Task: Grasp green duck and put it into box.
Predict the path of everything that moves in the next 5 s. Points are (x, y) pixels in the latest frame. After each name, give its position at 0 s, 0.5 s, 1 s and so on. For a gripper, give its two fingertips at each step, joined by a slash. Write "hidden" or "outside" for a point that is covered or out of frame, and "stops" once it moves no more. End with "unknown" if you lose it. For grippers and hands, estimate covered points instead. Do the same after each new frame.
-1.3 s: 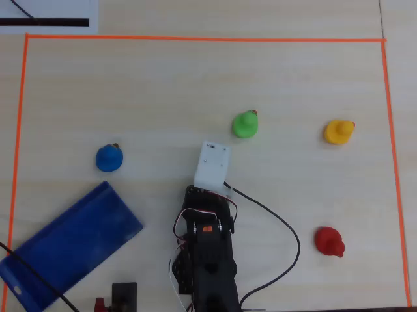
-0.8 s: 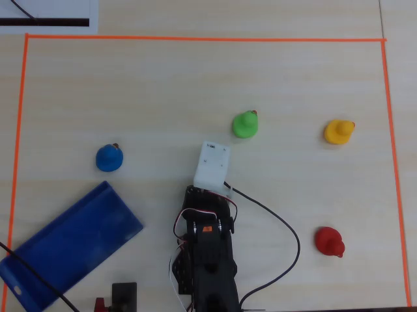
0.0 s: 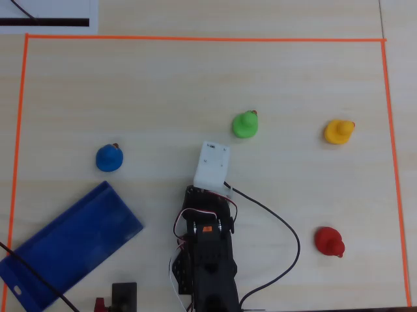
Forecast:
green rubber duck: (245, 125) (245, 125) (245, 125) (245, 125) (245, 125) (245, 125) (245, 125) (248, 125) (223, 122) (152, 163) (89, 214)
gripper: (203, 193)/(197, 191) (203, 193)/(202, 193) (239, 161)/(214, 147) (302, 119)/(272, 97) (275, 114)/(247, 96) (269, 122)/(243, 104) (261, 132)/(235, 116) (256, 131)/(244, 122) (237, 121)/(233, 117) (150, 187)/(143, 185) (100, 219)/(94, 220)

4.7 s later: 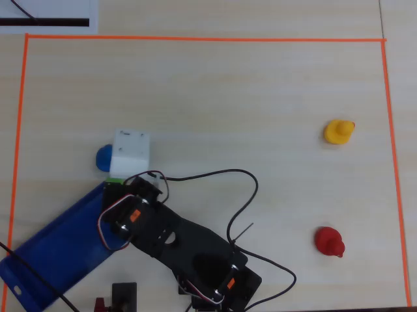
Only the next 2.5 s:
green rubber duck: (119, 191) (89, 214) hidden (101, 234) stops
gripper: (122, 199)/(115, 198) (96, 228)/(90, 229) (98, 218)/(63, 228) (169, 132)/(168, 132) (189, 163)/(189, 163) (198, 193)/(198, 193)

